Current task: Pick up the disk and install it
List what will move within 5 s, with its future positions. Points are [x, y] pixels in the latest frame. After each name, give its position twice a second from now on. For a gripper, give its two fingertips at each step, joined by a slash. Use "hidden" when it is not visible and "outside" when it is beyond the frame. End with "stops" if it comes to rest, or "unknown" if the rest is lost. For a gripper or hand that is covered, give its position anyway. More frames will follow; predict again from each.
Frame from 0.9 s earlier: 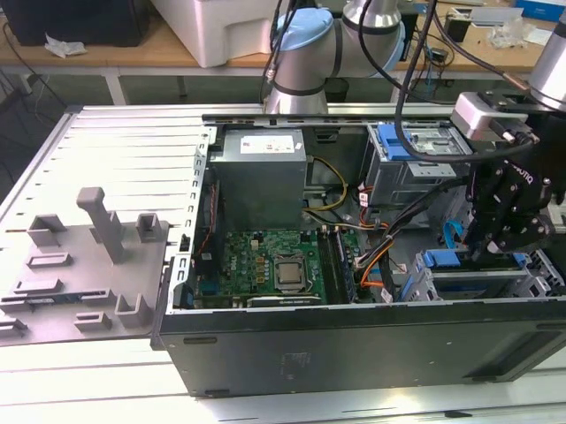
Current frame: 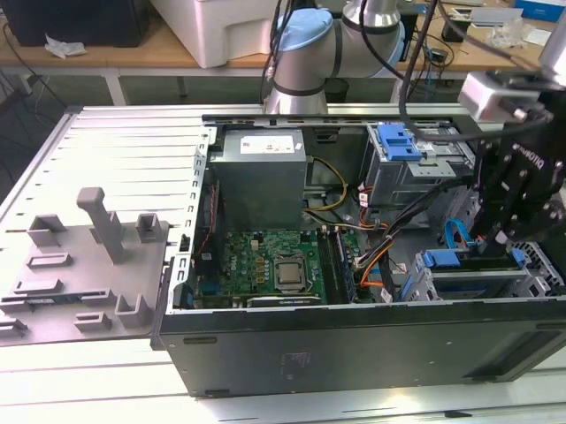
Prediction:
gripper: [480, 233]/[492, 251] [485, 228]/[497, 245] [485, 228]/[498, 246] [486, 227]/[499, 244] [487, 225]/[500, 242] stops

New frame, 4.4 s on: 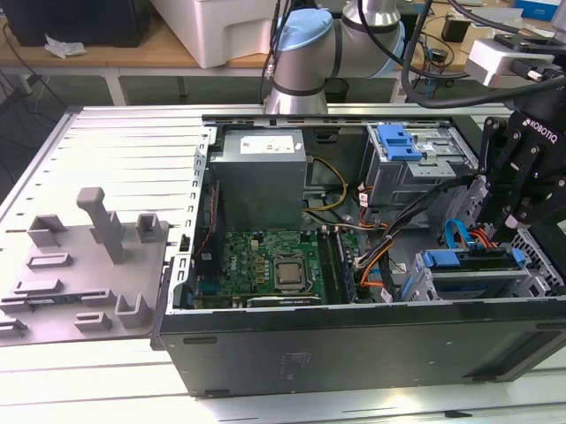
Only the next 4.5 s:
gripper: [486, 222]/[499, 240] [486, 222]/[499, 240] [486, 222]/[499, 240] [486, 222]/[499, 240] [485, 222]/[499, 240] [485, 223]/[498, 240] [475, 223]/[488, 240] [459, 226]/[465, 235] [445, 229]/[445, 230] [428, 229]/[428, 229]

